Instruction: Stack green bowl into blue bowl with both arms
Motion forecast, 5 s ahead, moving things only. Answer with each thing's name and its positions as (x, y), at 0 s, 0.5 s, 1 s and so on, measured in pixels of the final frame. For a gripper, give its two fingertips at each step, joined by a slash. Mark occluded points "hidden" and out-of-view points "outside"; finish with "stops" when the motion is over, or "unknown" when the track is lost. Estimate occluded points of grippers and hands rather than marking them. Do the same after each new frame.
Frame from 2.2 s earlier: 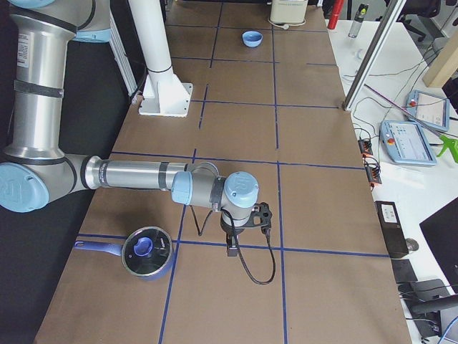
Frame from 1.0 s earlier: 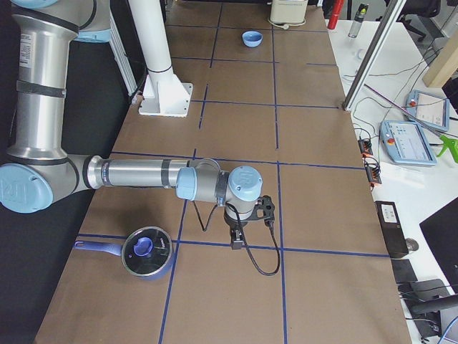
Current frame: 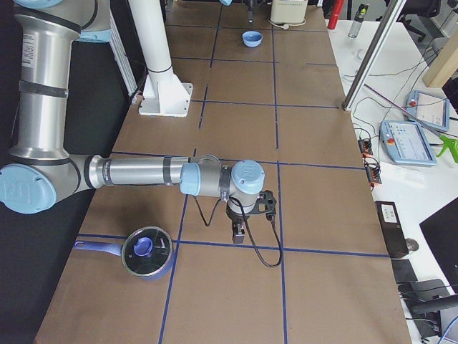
blue bowl: (252, 39) (252, 39) (253, 39) (255, 41) (260, 58) (257, 79) (253, 98) stops
robot's left gripper: (251, 24)/(250, 29) (251, 31)/(251, 36) (252, 37)/(251, 40) (253, 39)/(253, 39) (258, 53)/(258, 53) (249, 81)/(249, 81) (250, 93)/(250, 94) (249, 90)/(251, 93) (253, 66)/(256, 73) (263, 31)/(260, 38) outside/(253, 3)
robot's right gripper: (233, 214)/(235, 238) (233, 214)/(235, 238) (233, 214)/(235, 239) (232, 214)/(234, 239) (232, 214)/(234, 238) (232, 214)/(234, 238) (232, 214)/(234, 238) (232, 213)/(235, 238) (237, 210)/(239, 234) (245, 196)/(250, 219) (248, 185)/(251, 207)

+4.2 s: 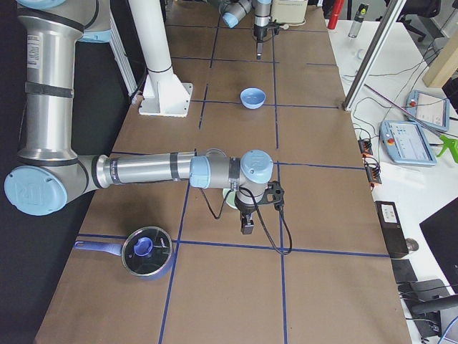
green bowl: (239, 194) (239, 194) (239, 194) (239, 194) (239, 194) (246, 168) (254, 136) (262, 105) (259, 100) (255, 95) (254, 94)
robot's left gripper: (257, 54)/(258, 61) (263, 16)/(260, 22) outside/(248, 0) stops
robot's right gripper: (240, 206)/(243, 230) (247, 190)/(252, 213) (247, 184)/(249, 206) (247, 194)/(245, 215) (240, 200)/(239, 219) (239, 203)/(239, 208) (249, 169)/(249, 170) (257, 116)/(257, 116) (252, 98)/(252, 98) (249, 101)/(249, 101) (248, 103)/(248, 104)

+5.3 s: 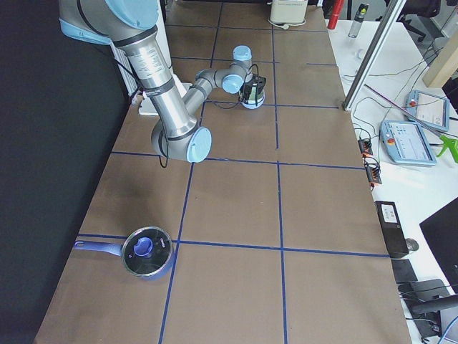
robot's right gripper: (247, 103)/(246, 104) (246, 104)/(246, 104) (247, 105)/(247, 105) (250, 100)/(246, 108) (264, 101)/(260, 113) (277, 132)/(281, 147) (260, 189)/(266, 211) (230, 220)/(233, 245) stops

